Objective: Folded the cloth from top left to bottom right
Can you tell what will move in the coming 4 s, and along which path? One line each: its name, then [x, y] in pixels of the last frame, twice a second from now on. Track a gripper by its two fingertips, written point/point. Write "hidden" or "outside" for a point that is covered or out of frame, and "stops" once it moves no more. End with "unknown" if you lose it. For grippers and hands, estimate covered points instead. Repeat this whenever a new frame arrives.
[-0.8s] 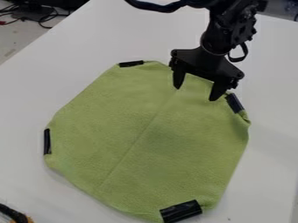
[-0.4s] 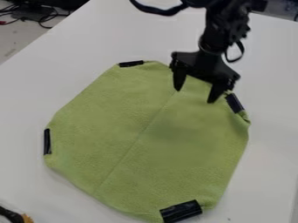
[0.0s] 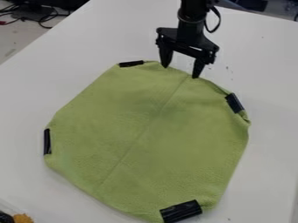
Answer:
green cloth with black tape: [151, 139] [151, 139] [151, 139] [151, 138] [151, 138] [152, 139] [153, 140] [157, 153] [162, 166]
black robot gripper: [165, 67]/[194, 78] [146, 65]/[173, 74] [128, 64]/[153, 71] [126, 63]/[145, 69] [136, 64]/[144, 68] [144, 60]/[149, 61] [160, 63]/[165, 65] [180, 101]/[190, 104] [199, 140]/[215, 143]

